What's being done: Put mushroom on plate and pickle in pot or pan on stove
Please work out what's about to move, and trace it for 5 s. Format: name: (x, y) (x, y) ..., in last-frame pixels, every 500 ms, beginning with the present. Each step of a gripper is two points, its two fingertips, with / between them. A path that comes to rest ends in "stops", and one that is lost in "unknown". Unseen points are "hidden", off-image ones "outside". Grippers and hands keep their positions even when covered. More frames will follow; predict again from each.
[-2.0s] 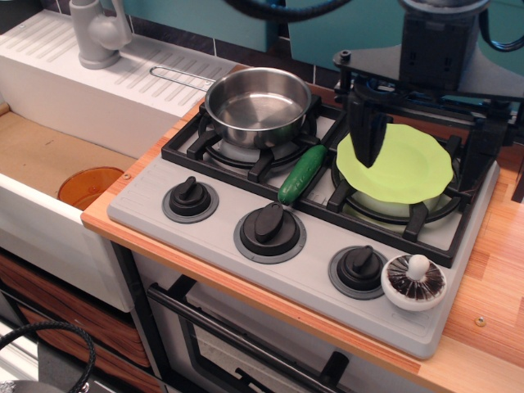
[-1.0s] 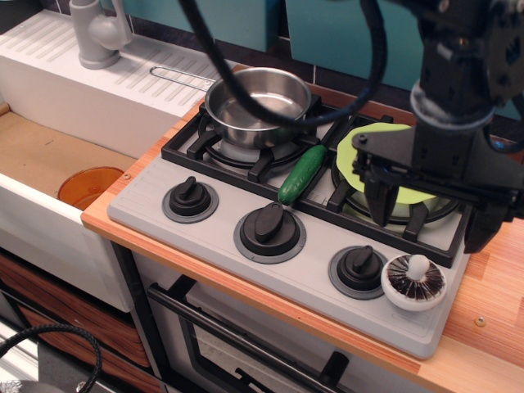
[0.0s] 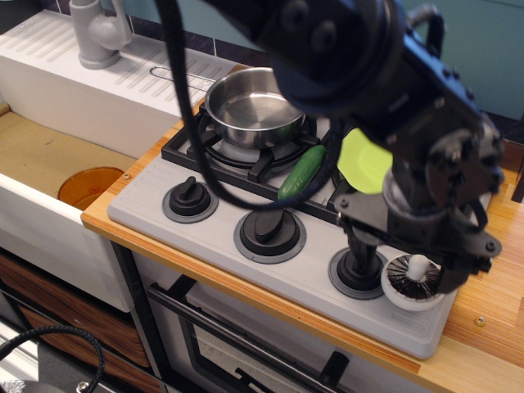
white toy mushroom: (413, 282) (420, 283) (426, 283) (425, 239) (418, 164) (413, 110) (409, 133) (424, 158) (427, 163) stops
black robot gripper: (363, 270)/(444, 293) (373, 277)/(452, 302) (383, 285)/(459, 312) (385, 243)/(458, 268) (382, 169)/(450, 190) (378, 114)/(444, 131) (375, 132)/(444, 149) (373, 130)/(445, 151) (351, 109)/(421, 130) (325, 92)/(392, 111) (297, 88)/(360, 108)

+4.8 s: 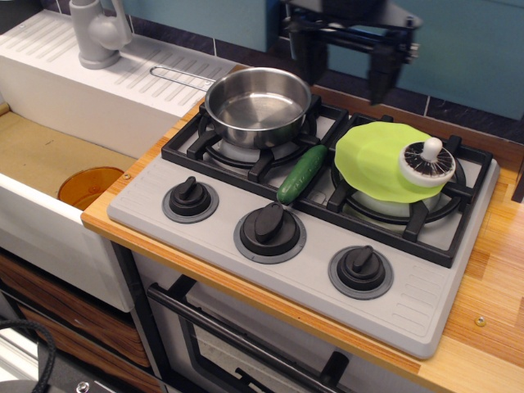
green pickle: (302, 174) (302, 174) (302, 174) (302, 174) (302, 174) (302, 174) (302, 174) (301, 172) (300, 169) (286, 137) (288, 51)
black robot gripper: (309, 85)/(375, 104) (284, 98)/(344, 118) (278, 129)/(338, 150) (271, 160)/(331, 181) (275, 174)/(334, 197) (279, 176)/(338, 202) (256, 197)/(314, 222) (256, 205)/(294, 222) (267, 202)/(287, 213) (244, 159)/(272, 167) (246, 69)/(273, 77)

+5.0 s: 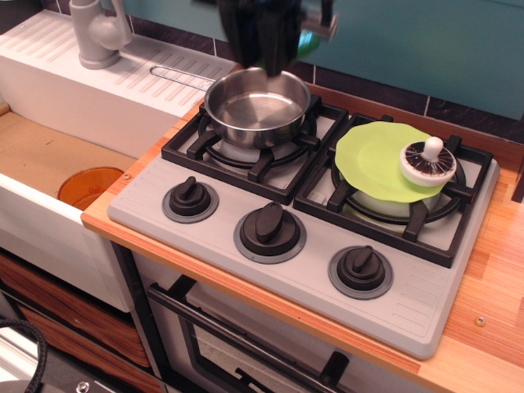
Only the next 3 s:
green pickle: (288, 51) (273, 32) (277, 52) (274, 81) (255, 108) stops
black robot gripper: (246, 69)/(273, 77) (231, 48)/(254, 54) (237, 69)/(258, 76) (236, 98)/(260, 106) (214, 111)/(255, 126) (222, 83)/(276, 102) (266, 79)/(331, 99)

